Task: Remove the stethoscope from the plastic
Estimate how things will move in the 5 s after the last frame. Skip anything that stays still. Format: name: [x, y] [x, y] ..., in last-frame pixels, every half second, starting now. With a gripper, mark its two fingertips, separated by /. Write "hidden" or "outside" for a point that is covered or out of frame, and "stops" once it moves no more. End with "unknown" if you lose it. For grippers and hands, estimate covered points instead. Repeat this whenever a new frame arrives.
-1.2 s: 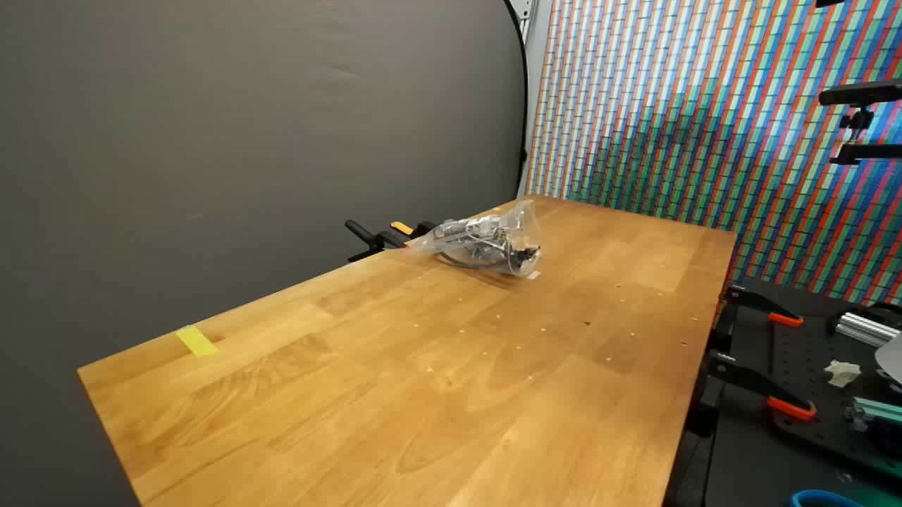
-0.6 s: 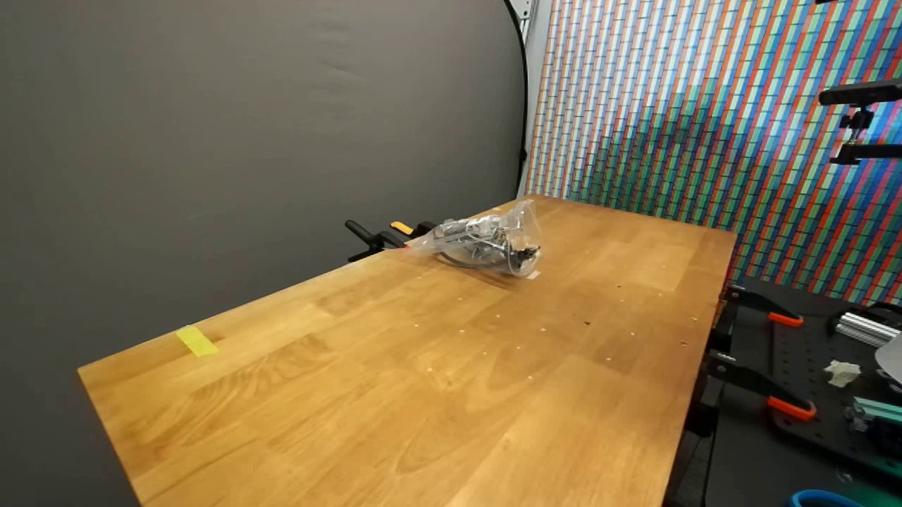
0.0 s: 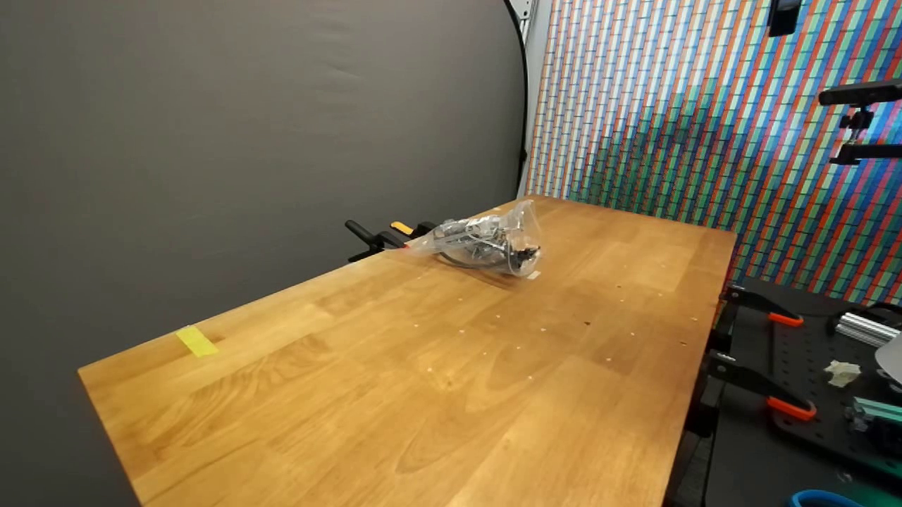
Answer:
black stethoscope-like cable assembly: [489, 246] [489, 246] [489, 246] [489, 246] [489, 246] [489, 246] [489, 246] [494, 246] [510, 246] [549, 238] [600, 195]
gripper: [774, 25]/[776, 36] [679, 99]/[680, 116] [626, 154]/[626, 184] [603, 194]/[593, 228] [575, 216]/[561, 248] [540, 230]/[525, 261] [509, 240]/[495, 268] [500, 243]/[494, 254] [535, 245]/[534, 246] [582, 221]/[581, 221] [663, 140]/[663, 141]

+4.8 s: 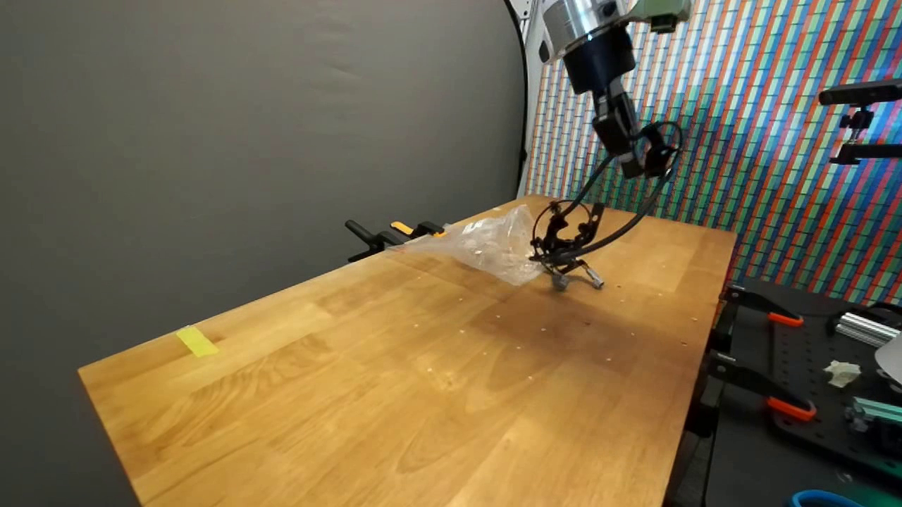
black stethoscope-like cable assembly: [599, 215] [594, 168] [502, 173] [464, 221] [423, 251] [511, 304] [560, 294] [581, 283] [602, 272] stops
clear plastic bag: [476, 245] [470, 246] [451, 256] [467, 257] [476, 258] [471, 255] [476, 255] stops
gripper: [636, 174]/[635, 175] [649, 112]/[648, 112] [547, 123]/[546, 122] [526, 167]/[524, 166] [461, 193]/[459, 193] [542, 271]/[541, 272] [599, 255]/[598, 255] [611, 228]/[610, 229] [607, 202]/[595, 216] [596, 157]/[563, 176] [585, 113]/[545, 123]

